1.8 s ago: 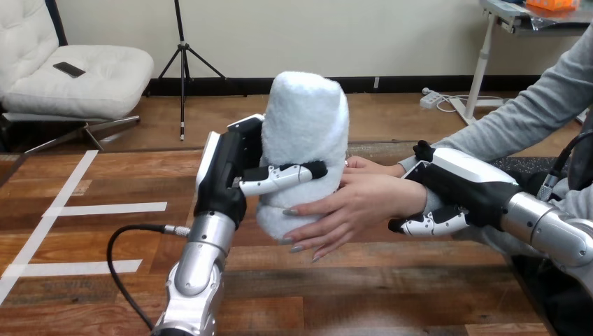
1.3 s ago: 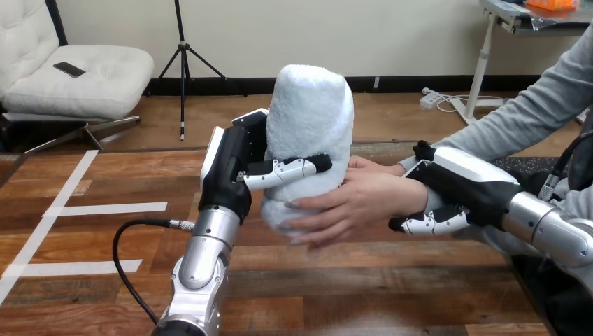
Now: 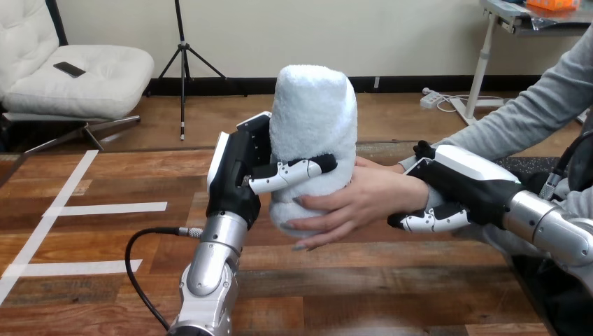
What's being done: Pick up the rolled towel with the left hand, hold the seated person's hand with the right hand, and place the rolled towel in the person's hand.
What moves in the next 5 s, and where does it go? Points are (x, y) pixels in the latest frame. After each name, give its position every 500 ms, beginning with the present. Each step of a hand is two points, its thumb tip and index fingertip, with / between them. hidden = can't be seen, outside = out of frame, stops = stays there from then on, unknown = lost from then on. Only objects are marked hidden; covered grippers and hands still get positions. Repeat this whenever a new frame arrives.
left robot hand: (335, 162)/(313, 121) (335, 168)/(314, 127) (336, 172)/(316, 130) (338, 172)/(317, 128) (339, 171)/(319, 126) (336, 166)/(318, 123) (334, 162)/(317, 119) (313, 149)/(314, 117) (293, 136)/(311, 115) (280, 128)/(309, 112) (279, 128)/(309, 109)
right robot hand: (389, 220)/(397, 181) (389, 224)/(397, 184) (390, 226)/(397, 186) (391, 226)/(397, 186) (391, 226)/(398, 186) (391, 225)/(398, 186) (391, 224)/(398, 186) (391, 225)/(398, 186) (392, 226)/(398, 186) (390, 230)/(398, 188) (387, 235)/(395, 187)

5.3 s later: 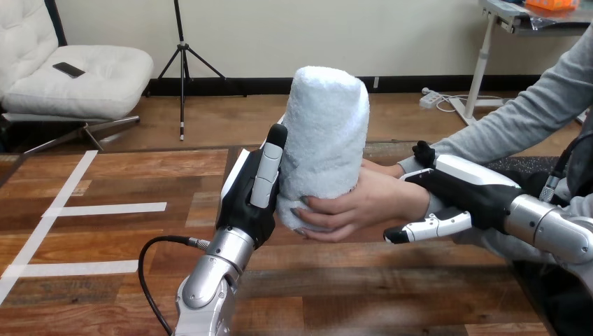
rolled white towel: (323, 149) (323, 149) (322, 150) (318, 154) (315, 158) (313, 163) (312, 165) (314, 162) (319, 162) (325, 162) (326, 161)
left robot hand: (280, 127)/(309, 108) (278, 126)/(306, 105) (273, 132)/(300, 103) (259, 147)/(284, 107) (239, 170)/(265, 121) (217, 195)/(246, 141) (196, 210)/(230, 149) (186, 217)/(220, 150) (177, 220)/(216, 146) (169, 221)/(213, 140) (166, 224)/(215, 134)
right robot hand: (385, 236)/(392, 185) (384, 230)/(390, 184) (386, 218)/(388, 182) (391, 208)/(385, 178) (399, 200)/(382, 172) (410, 192)/(381, 167) (423, 187)/(382, 156) (435, 184)/(379, 139) (456, 182)/(383, 123) (479, 180)/(387, 108) (493, 206)/(387, 119)
person's left hand (nearer the camera): (348, 171)/(303, 200) (348, 171)/(303, 199) (348, 172)/(301, 203) (345, 173)/(298, 209) (342, 175)/(296, 213) (340, 179)/(295, 216) (339, 180)/(295, 217) (340, 179)/(297, 212) (344, 179)/(300, 210) (348, 181)/(304, 209) (349, 181)/(305, 209)

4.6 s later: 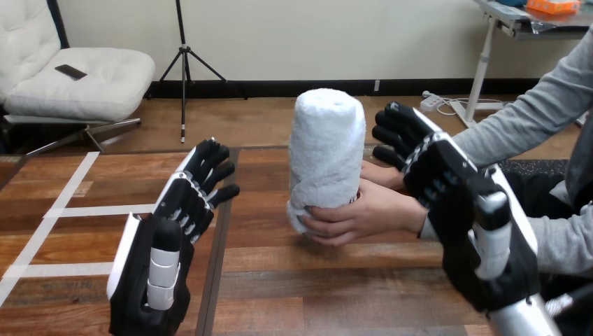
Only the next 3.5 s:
left robot hand: (167, 222)/(212, 139) (165, 225)/(215, 133) (162, 227)/(213, 129) (163, 228)/(216, 131) (169, 230)/(224, 136) stops
right robot hand: (484, 180)/(388, 105) (495, 213)/(387, 123) (494, 229)/(382, 137) (489, 232)/(378, 142) (488, 232)/(377, 142) (483, 230)/(375, 143) stops

